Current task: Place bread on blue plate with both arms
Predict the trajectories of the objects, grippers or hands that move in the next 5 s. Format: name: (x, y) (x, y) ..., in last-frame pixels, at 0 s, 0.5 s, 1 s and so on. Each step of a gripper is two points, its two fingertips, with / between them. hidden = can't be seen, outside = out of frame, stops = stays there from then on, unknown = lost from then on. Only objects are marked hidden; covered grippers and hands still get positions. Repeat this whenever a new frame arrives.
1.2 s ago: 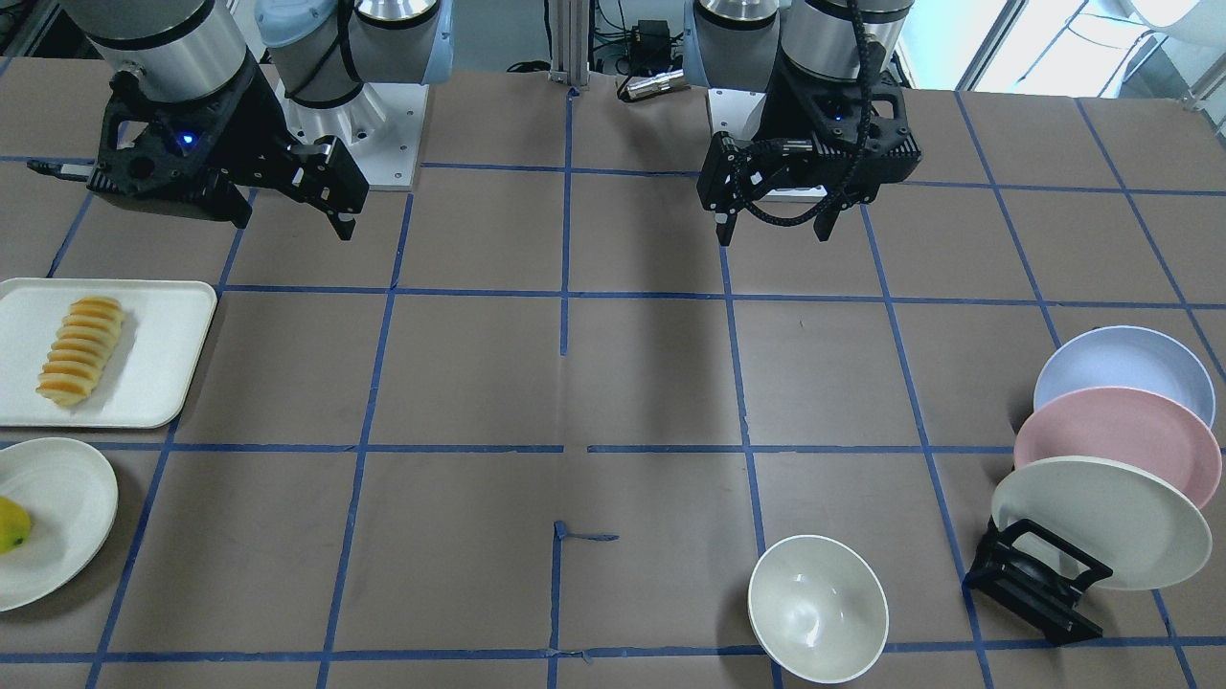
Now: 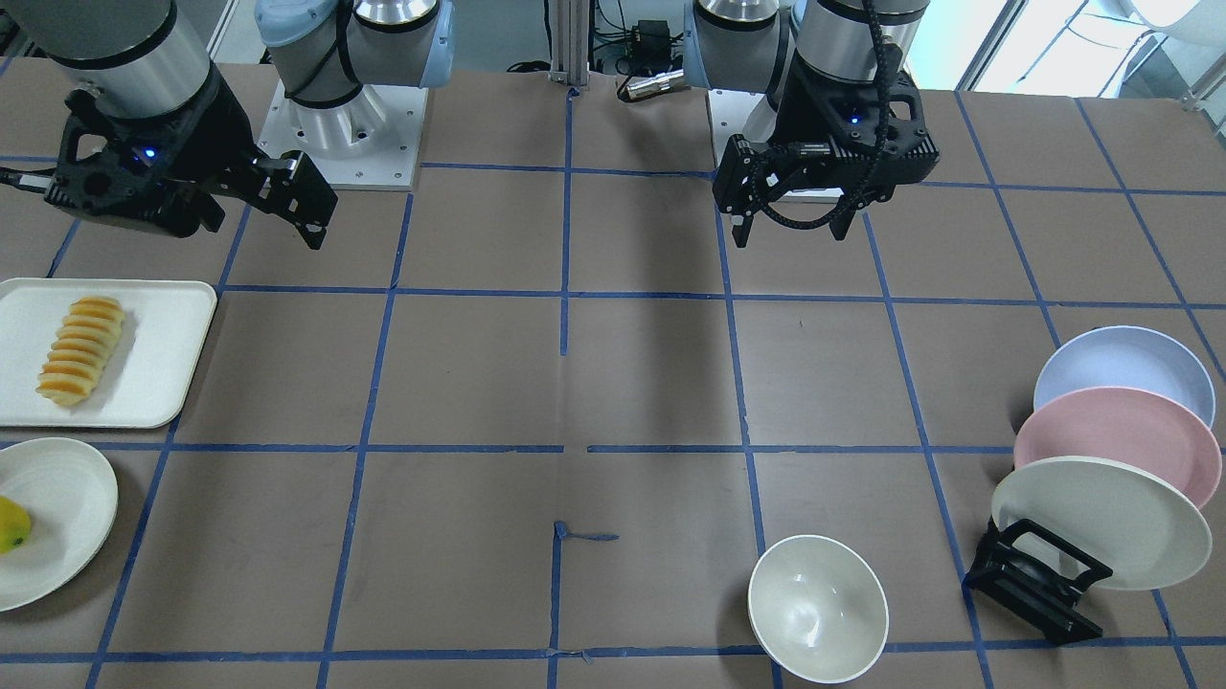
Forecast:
ridged yellow bread: (80, 348) (80, 348) (80, 348) (80, 348) (80, 348) (80, 348) (80, 348) (79, 348) (60, 340) (107, 344) (188, 355)
blue plate: (1124, 385) (1124, 385) (1124, 385) (1124, 385) (1124, 385) (1127, 379) (1131, 373) (1133, 364) (1120, 299) (1029, 318) (899, 380)
robot's left gripper: (833, 236)/(745, 242) (951, 248)/(858, 258) (1140, 238)/(1064, 269) outside/(1210, 285) outside/(1213, 342) (1202, 331)/(1174, 363) (1179, 342)/(1169, 354) (1184, 329)/(1184, 329) (1197, 263)/(1197, 263) (1091, 214)/(1091, 214) (951, 274)/(951, 274)
robot's right gripper: (317, 241)/(224, 224) (285, 247)/(194, 226) (146, 286)/(57, 261) (56, 331)/outside (50, 356)/outside (94, 347)/(26, 335) (107, 352)/(41, 340) (102, 353)/(62, 346) (71, 343)/(55, 340) (62, 346)/(48, 344) (149, 364)/(139, 363)

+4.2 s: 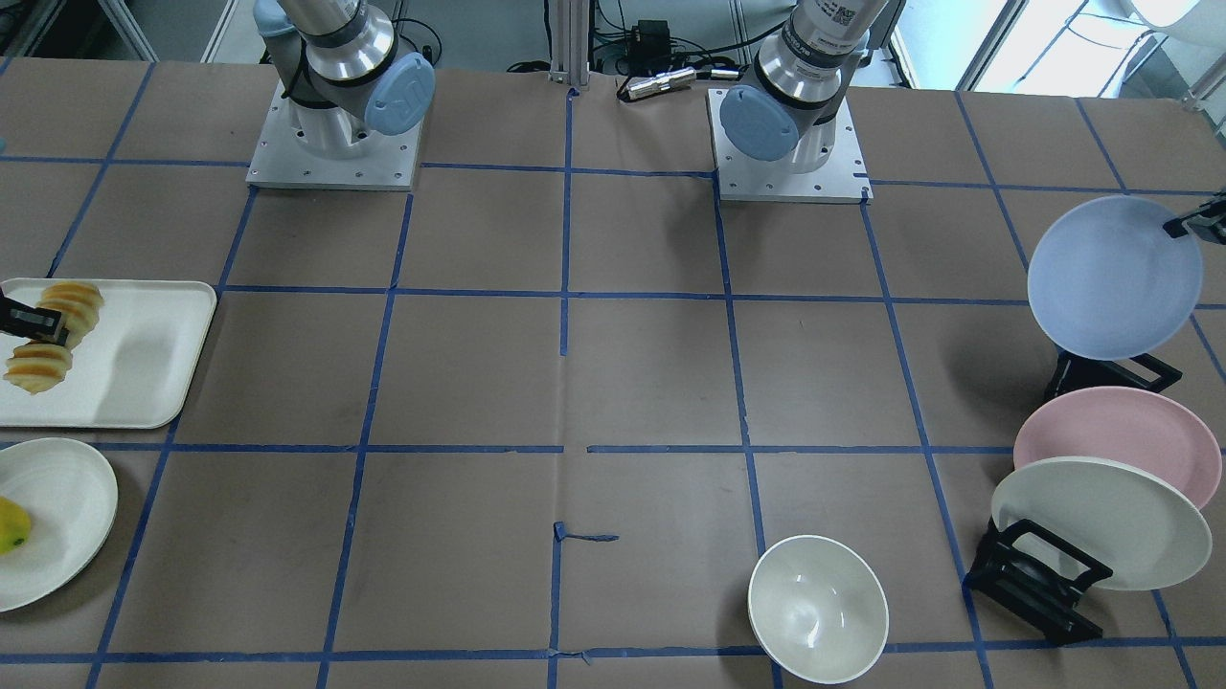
ridged yellow bread: (54, 337) (134, 348) (215, 359) (292, 371) (354, 389) (417, 406) (480, 423) (544, 436) (575, 443) stops
blue plate: (1115, 278) (985, 339) (856, 400) (741, 448) (681, 448) (621, 448) (571, 448) stops
robot's left gripper: (1170, 232)/(1170, 232) (1042, 225)/(1042, 225) (909, 312)/(909, 312) (775, 400)/(775, 400) (643, 393)/(643, 393) (626, 396)/(624, 398) (669, 384)/(636, 422) (746, 292)/(687, 332) (843, 268)/(759, 279) (899, 291)/(809, 290) (892, 288)/(801, 286)
robot's right gripper: (63, 337)/(50, 335) (75, 356)/(65, 355) (188, 364)/(178, 364) (304, 365)/(295, 364) (367, 373)/(358, 373) (419, 384)/(410, 384) (482, 409)/(473, 409) (559, 429)/(551, 428) (585, 436)/(575, 435) (603, 433)/(548, 428) (533, 386)/(450, 385)

